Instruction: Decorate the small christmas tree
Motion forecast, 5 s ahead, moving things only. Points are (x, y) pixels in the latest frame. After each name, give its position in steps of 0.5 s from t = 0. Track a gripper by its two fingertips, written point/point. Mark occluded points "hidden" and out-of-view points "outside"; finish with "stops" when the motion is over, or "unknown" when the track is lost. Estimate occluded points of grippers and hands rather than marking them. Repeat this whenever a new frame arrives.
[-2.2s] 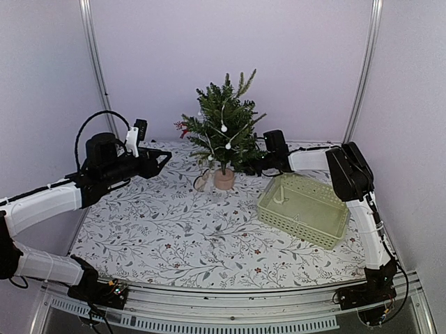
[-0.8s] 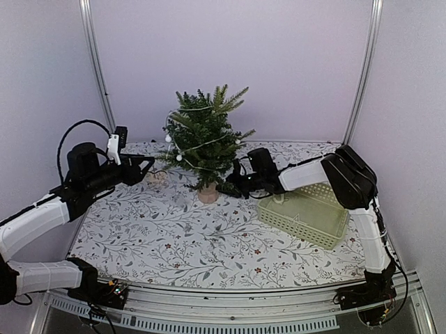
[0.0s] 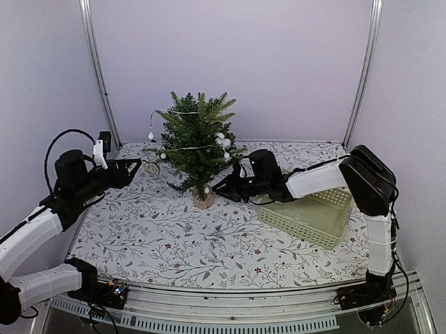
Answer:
white candy cane: hidden hidden (280, 195) (281, 195) (281, 195) (282, 195) (287, 197) (280, 184) (242, 206) (219, 222) (205, 231)
robot's left gripper: (131, 162)/(140, 162) (130, 161)/(139, 161) (129, 162)/(138, 161) (128, 162)/(137, 161) (128, 162)/(137, 161) (126, 162)/(136, 161) (125, 162)/(135, 162) (116, 157)/(129, 160) (115, 160)/(121, 176) (158, 190)/(160, 212) (190, 210)/(190, 232)
robot's right gripper: (215, 188)/(218, 191) (256, 163)/(261, 167) (271, 180)/(277, 182) (273, 178)/(280, 179) (284, 180)/(290, 182) (283, 191)/(289, 192) (282, 191)/(284, 191) (287, 169)/(288, 169) (234, 204)/(234, 204) (212, 218)/(212, 218) (197, 228)/(197, 228)

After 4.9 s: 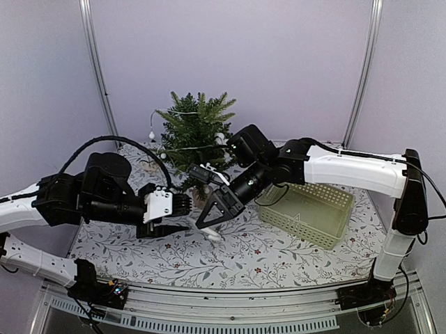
white candy cane: (206, 230) (202, 233) (194, 228) (177, 213) (167, 187) (166, 165) (166, 161) (166, 161) (169, 167) (171, 174) (173, 176)
robot's left gripper: (187, 206)/(188, 229) (193, 225)/(193, 234) (190, 230)/(190, 232) (166, 218)/(166, 220) (161, 202)/(161, 202) (162, 182)/(162, 182) (163, 180)/(163, 180) (163, 180)/(163, 180) (163, 184)/(164, 184) (166, 192)/(167, 192) (167, 192)/(167, 193)
robot's right gripper: (198, 227)/(198, 227) (194, 232)/(195, 232) (191, 233)/(192, 233) (196, 195)/(199, 194) (194, 184)/(195, 180) (187, 179)/(191, 174) (174, 173)/(180, 168) (181, 175)/(182, 175) (184, 184)/(189, 181) (187, 184)/(192, 180) (187, 179)/(190, 175)

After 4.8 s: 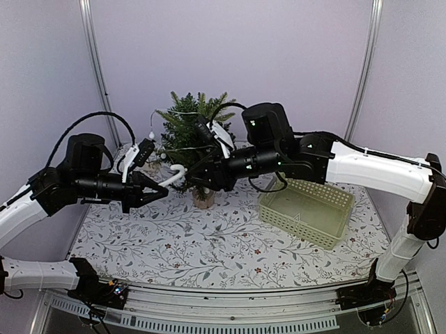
white candy cane: (173, 175) (174, 176) (173, 177) (173, 178) (173, 178) (173, 177) (172, 177) (171, 176) (174, 179) (174, 179) (184, 171)
robot's left gripper: (167, 192)/(167, 192) (168, 193)/(168, 193) (167, 194)/(167, 194) (167, 195)/(167, 195) (167, 195)/(167, 195) (167, 195)/(167, 195) (166, 195)/(166, 195) (166, 193)/(166, 193) (168, 195)/(168, 195) (167, 195)/(167, 195) (176, 186)/(176, 186)
robot's right gripper: (186, 179)/(191, 173) (181, 171)/(185, 166) (184, 180)/(189, 175) (186, 183)/(190, 179) (185, 183)/(188, 180) (184, 179)/(186, 177) (188, 180)/(188, 180) (192, 177)/(192, 177) (198, 172)/(198, 172) (200, 172)/(200, 172) (205, 171)/(205, 171)

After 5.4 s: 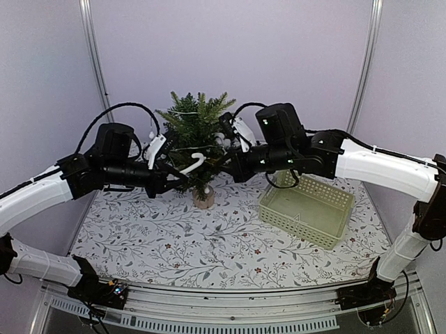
white candy cane: (193, 163) (202, 159) (204, 161) (205, 160) (205, 160) (205, 161) (205, 161) (202, 164) (197, 170) (209, 174) (217, 177)
robot's left gripper: (187, 180)/(187, 180) (196, 176)/(196, 176) (198, 178)/(198, 178) (199, 175)/(199, 175) (198, 177)/(198, 177) (198, 177)/(198, 178) (198, 177)/(198, 177) (198, 178)/(198, 178) (192, 184)/(192, 184) (186, 185)/(193, 192) (172, 182)/(182, 194)
robot's right gripper: (217, 166)/(217, 166) (225, 162)/(225, 162) (227, 166)/(227, 166) (230, 166)/(230, 166) (229, 162)/(229, 162) (229, 162)/(229, 162) (229, 154)/(229, 154) (226, 156)/(226, 156) (223, 163)/(227, 161) (221, 164)/(232, 158) (247, 159)/(261, 154)

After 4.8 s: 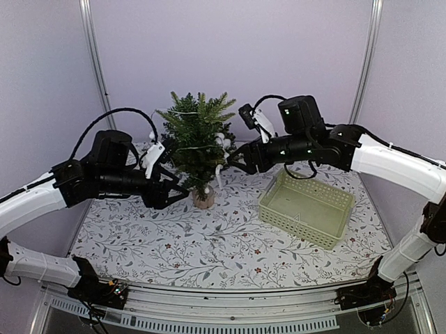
silver star topper: (297, 220) (297, 220) (297, 220) (296, 209) (301, 194) (301, 193) (301, 193) (299, 190) (275, 133) (241, 101) (211, 83)
green plastic basket: (306, 209) (306, 209) (306, 209) (303, 201) (302, 194) stops
robot's left gripper: (179, 182)/(189, 194) (170, 181)/(180, 190) (174, 179)/(186, 184) (174, 174)/(187, 179) (175, 171)/(188, 175) (176, 171)/(188, 175) (176, 169)/(188, 173) (163, 154)/(174, 159) (164, 109)/(173, 114) (205, 101)/(214, 106) (210, 93)/(217, 94)
robot's right gripper: (228, 161)/(242, 153) (287, 159)/(301, 160) (296, 220)/(310, 218) (295, 209)/(305, 207) (307, 186)/(316, 184) (306, 192)/(312, 190) (307, 197)/(313, 196) (306, 197)/(309, 197) (286, 148)/(289, 148) (241, 102)/(244, 101) (215, 107)/(219, 106)

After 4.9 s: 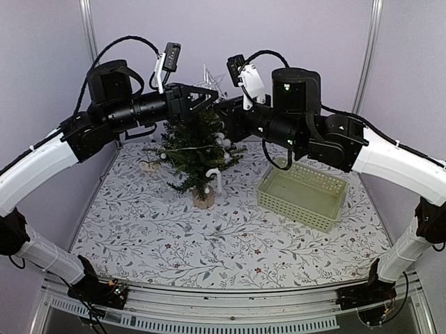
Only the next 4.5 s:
silver star topper: (211, 83) (210, 79) (169, 54) (167, 68) (170, 73) (173, 77) (176, 82) (179, 85) (182, 88) (179, 89)
robot's left gripper: (210, 93)/(217, 94) (210, 87)/(210, 87) (168, 62)/(168, 62) (167, 75)/(167, 75) (173, 82)/(173, 82) (175, 89)/(175, 89) (176, 89)/(176, 89) (178, 89)/(178, 89) (182, 96)/(182, 96) (174, 97)/(186, 98)
robot's right gripper: (215, 107)/(219, 106) (206, 108)/(221, 101) (221, 106)/(254, 98) (227, 100)/(258, 95) (229, 102)/(260, 96) (230, 103)/(261, 97) stops

